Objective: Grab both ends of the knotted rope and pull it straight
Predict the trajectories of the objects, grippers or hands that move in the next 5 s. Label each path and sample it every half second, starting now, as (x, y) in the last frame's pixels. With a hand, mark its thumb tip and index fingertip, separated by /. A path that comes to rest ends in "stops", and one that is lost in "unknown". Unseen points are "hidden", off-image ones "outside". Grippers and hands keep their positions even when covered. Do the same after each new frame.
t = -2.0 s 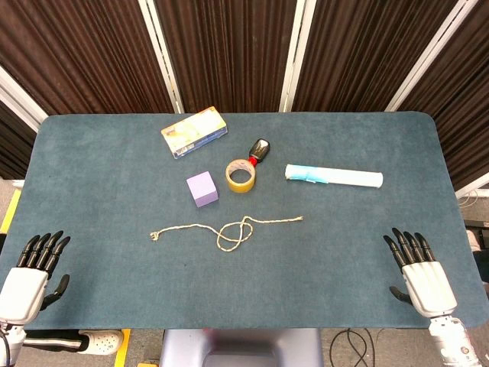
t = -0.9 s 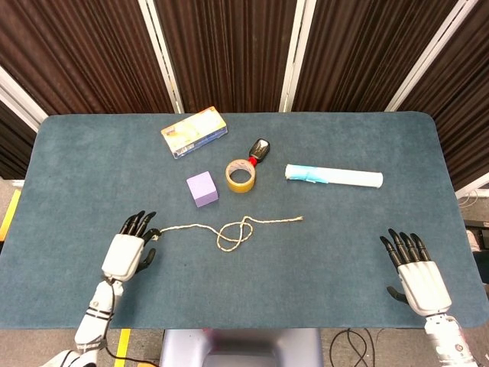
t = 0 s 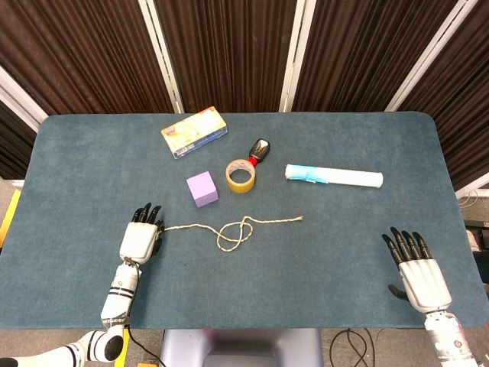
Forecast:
right robot hand: (389, 285)/(383, 235) (389, 286)/(383, 235) (390, 286)/(384, 235) (390, 286)/(384, 235) (380, 284)/(372, 235) (340, 253)/(328, 221) (305, 224)/(296, 206) (297, 219)/(290, 204) stops

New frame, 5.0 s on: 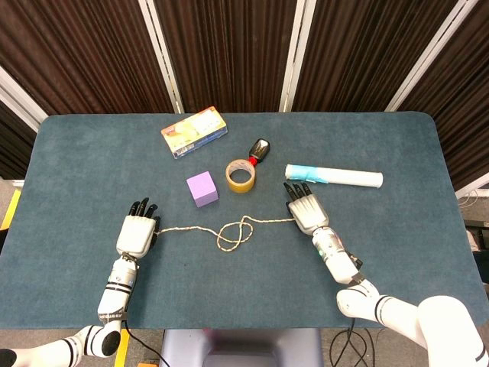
beige twisted rope: (228, 231) (228, 231) (228, 231) (228, 231) (228, 230) (232, 229) (238, 227) (245, 231) (250, 235) stops
left robot hand: (156, 235)/(158, 227) (157, 235)/(159, 227) (157, 235)/(159, 227) (157, 235)/(159, 227) (152, 231)/(155, 223) (140, 230)/(142, 224) (120, 235)/(121, 229) (107, 242)/(107, 235) (107, 247)/(108, 240) (113, 247)/(116, 236) (112, 249)/(116, 217)
right robot hand: (295, 219)/(288, 207) (295, 219)/(288, 207) (295, 219)/(289, 208) (295, 220)/(289, 209) (299, 218)/(294, 207) (322, 213)/(316, 202) (359, 211)/(354, 200) (383, 214)/(379, 203) (392, 217)/(389, 206) (391, 221)/(387, 206) (397, 227)/(389, 192)

